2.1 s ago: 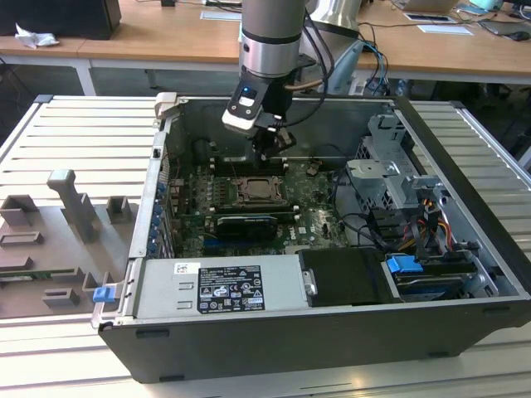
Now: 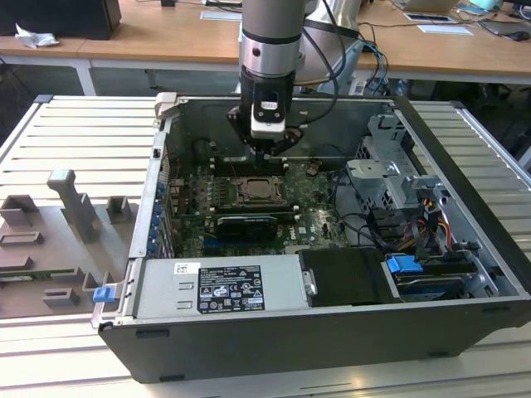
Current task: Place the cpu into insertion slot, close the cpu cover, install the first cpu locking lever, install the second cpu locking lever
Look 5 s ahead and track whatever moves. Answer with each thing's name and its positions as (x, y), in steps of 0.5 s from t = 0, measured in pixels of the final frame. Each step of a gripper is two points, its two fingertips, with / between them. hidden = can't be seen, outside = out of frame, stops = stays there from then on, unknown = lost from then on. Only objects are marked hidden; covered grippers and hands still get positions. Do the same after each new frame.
gripper: (262, 170)/(262, 170) (262, 170)/(261, 170) (262, 170)/(261, 170) (261, 170)/(261, 170) (261, 170)/(261, 170) (261, 168)/(261, 168) (260, 168)/(260, 168) (251, 168)/(250, 168) (240, 168)/(240, 168) (228, 168)/(228, 168) (223, 165)/(222, 165)

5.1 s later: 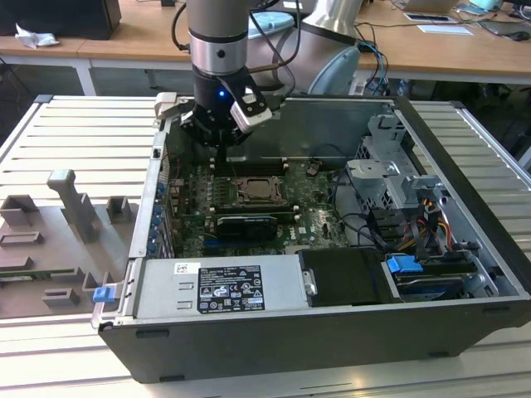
first metal CPU locking lever: (234, 169) (234, 169) (234, 169) (236, 168) (238, 167) (249, 169) (254, 170) stops
gripper: (222, 165)/(222, 165) (221, 162)/(221, 162) (224, 160)/(224, 160) (227, 160)/(227, 160) (236, 160)/(236, 160) (248, 160)/(248, 161) (253, 159)/(253, 159) (254, 161)/(254, 161) (256, 166)/(255, 166) stops

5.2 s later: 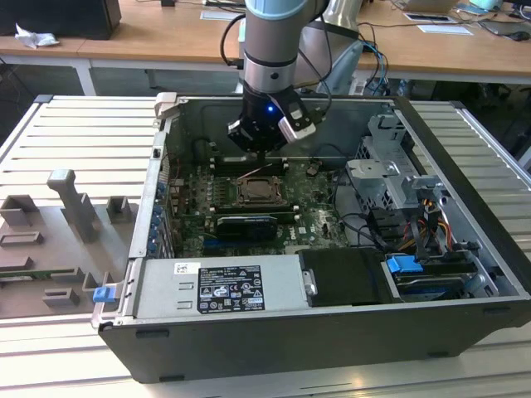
gripper: (261, 167)/(261, 167) (264, 169)/(264, 169) (265, 171)/(265, 171) (265, 173)/(265, 173) (265, 174)/(265, 174) (266, 175)/(266, 175) (266, 176)/(266, 176) stops

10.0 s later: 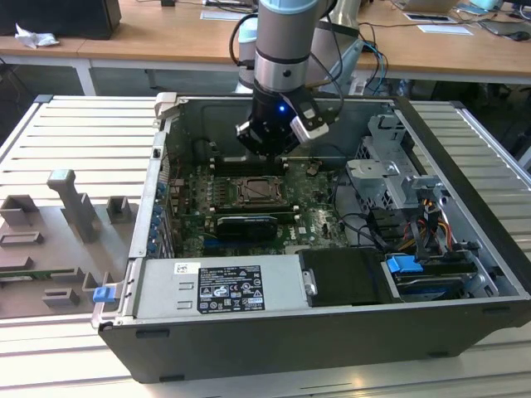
gripper: (269, 171)/(269, 171) (270, 174)/(269, 174) (270, 178)/(270, 178) (271, 177)/(271, 177) (272, 181)/(271, 181) (272, 183)/(272, 183) (273, 185)/(272, 185) (272, 192)/(272, 192) (261, 195)/(260, 195) (253, 196)/(253, 196) (253, 196)/(253, 196)

